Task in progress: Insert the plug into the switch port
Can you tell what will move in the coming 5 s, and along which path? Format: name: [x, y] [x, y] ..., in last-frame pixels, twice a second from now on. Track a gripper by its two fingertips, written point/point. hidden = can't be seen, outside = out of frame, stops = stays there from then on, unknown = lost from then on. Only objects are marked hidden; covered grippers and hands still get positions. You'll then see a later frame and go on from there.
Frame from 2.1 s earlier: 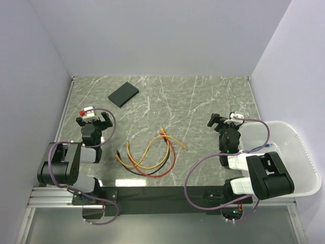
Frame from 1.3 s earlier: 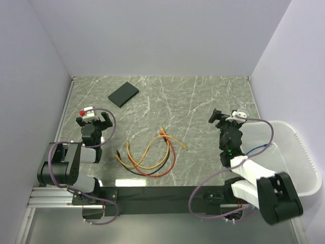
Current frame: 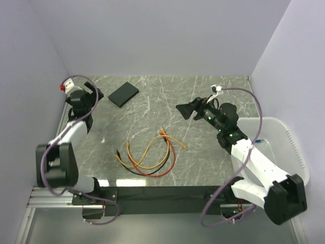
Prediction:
black network switch: [123, 95] [123, 95] [123, 95] [124, 95] [126, 97] [133, 101] [141, 105] stops
white plastic basket: [270, 153] [270, 153] [270, 153] [270, 153] [270, 153] [269, 153] [267, 151] [265, 149] stops
robot's left gripper: [86, 99]/[98, 89] [101, 82]/[112, 75] [115, 83]/[123, 77] [120, 87]/[126, 82] [124, 88]/[131, 83] [137, 93]/[144, 90] [136, 91]/[145, 87] [104, 99]/[113, 90] [99, 109]/[109, 100] stops
robot's right gripper: [176, 106]/[187, 104] [176, 112]/[188, 113] [176, 113]/[188, 115] [176, 113]/[188, 115] [177, 113]/[188, 114] [172, 119]/[183, 118] [159, 124]/[171, 120] [134, 130]/[140, 128] [130, 147]/[135, 145] [127, 149]/[131, 147] [125, 151]/[130, 149]

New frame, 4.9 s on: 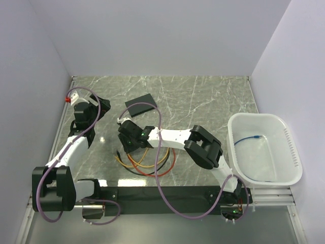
yellow cable: [149, 150] [151, 144] [157, 133] [159, 132] [159, 133] [160, 133] [164, 130] [160, 136] stops
red cable: [154, 159] [155, 159] [157, 158] [158, 156] stops
robot's left gripper: [97, 110]/[107, 100] [99, 108]/[109, 99] [110, 105]/[118, 101] [130, 105]/[134, 108] [140, 109]/[143, 113] [145, 111]/[147, 114] [132, 98]/[139, 97] [134, 104]/[140, 106] [133, 103]/[138, 107] [140, 108]/[143, 114] [147, 114]/[148, 117]
robot's right gripper: [125, 151]/[130, 148] [132, 150]/[132, 150] [144, 126]/[144, 126] [150, 125]/[150, 125] [150, 125]/[150, 125] [150, 126]/[150, 126] [156, 121]/[156, 121] [150, 132]/[150, 132] [150, 134]/[150, 134] [149, 133]/[149, 133] [148, 132]/[148, 132]

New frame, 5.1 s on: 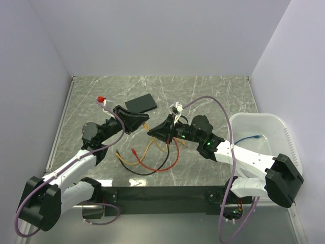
yellow cable: [158, 137] [158, 137] [157, 127] [157, 127] [157, 127] [157, 127] [158, 127] [164, 130] [165, 130] [165, 129] [165, 127]
robot's left gripper: [148, 115]/[148, 116] [148, 114]/[148, 115] [143, 105]/[144, 105] [143, 105]/[144, 105] [144, 104]/[144, 104] [144, 104]/[145, 103] [136, 102]/[142, 98] [127, 94]/[133, 90] [127, 87]/[132, 83] [131, 97]/[135, 93] [132, 101]/[135, 97]
robot's right gripper: [148, 132]/[148, 132] [147, 131]/[148, 129] [144, 113]/[152, 108] [144, 118]/[148, 116] [142, 115]/[147, 113] [144, 114]/[145, 113] [145, 114]/[147, 114] [146, 122]/[147, 122] [145, 125]/[146, 125] [144, 122]/[145, 122] [143, 121]/[144, 120]

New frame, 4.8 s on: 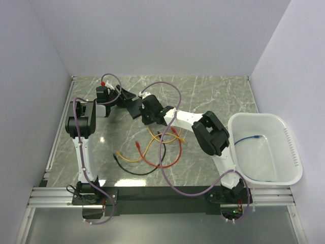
black network switch: [141, 106] [142, 107] [143, 107] [143, 107] [143, 106] [144, 106] [145, 107] [145, 107] [145, 107] stops
robot's left gripper: [132, 100]/[135, 96] [132, 101]/[136, 97] [134, 102]/[137, 97] [134, 102]/[138, 98] [135, 101]/[139, 98] [135, 101]/[139, 97] [136, 101]/[140, 97] [136, 101]/[140, 97] [137, 101]/[140, 98] [138, 102]/[140, 100] [138, 103]/[141, 102]

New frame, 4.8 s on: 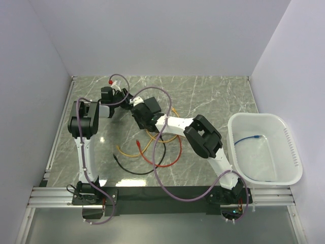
black network switch: [146, 108] [148, 111] [149, 112] [151, 114] [152, 116] [152, 116] [151, 116] [150, 117] [146, 120] [141, 123] [139, 124]
yellow cable: [164, 128] [166, 129] [167, 131] [167, 132] [168, 133] [169, 133] [169, 133] [168, 134] [165, 136] [160, 139] [158, 140]
black cable: [143, 159] [143, 159] [143, 159] [143, 159] [143, 159] [143, 159] [143, 159] [142, 159] [139, 160] [135, 162] [134, 163]
robot's left gripper: [137, 103]/[140, 101] [138, 106]/[141, 105] [140, 106]/[142, 105] [140, 106]/[143, 105] [140, 111]/[144, 108] [129, 115]/[137, 109] [127, 125]/[136, 120] [130, 126]/[139, 121] [128, 126]/[136, 121] [123, 125]/[132, 120] [116, 121]/[126, 115]
robot's right gripper: [141, 123]/[142, 122] [143, 125]/[144, 124] [145, 125]/[146, 124] [145, 125]/[146, 125] [135, 121]/[140, 117] [152, 111]/[160, 109] [158, 110]/[167, 110] [154, 110]/[163, 111] [145, 117]/[154, 117] [144, 119]/[153, 117] [136, 138]/[141, 136]

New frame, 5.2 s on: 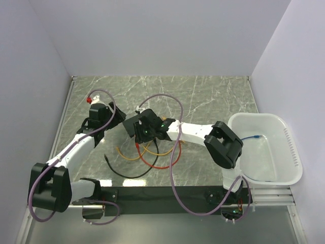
red cable: [161, 152] [161, 152] [161, 152] [160, 148] [159, 147] [159, 148] [161, 143] [164, 136] [164, 131] [162, 128] [161, 128]
robot's left gripper: [114, 120]/[124, 114] [113, 121]/[123, 115] [113, 121]/[123, 115] [114, 122]/[123, 116] [124, 130]/[132, 123] [122, 136]/[130, 129] [115, 112]/[124, 106] [129, 106]/[135, 103] [140, 110]/[143, 107] [142, 110]/[144, 109] [143, 109]/[144, 109]
robot's right gripper: [136, 142]/[141, 140] [136, 149]/[140, 147] [136, 150]/[140, 149] [137, 149]/[138, 149] [138, 152]/[138, 152] [140, 154]/[140, 154] [139, 150]/[139, 149] [145, 132]/[145, 132] [146, 124]/[146, 124] [144, 118]/[144, 118] [144, 118]/[146, 117]

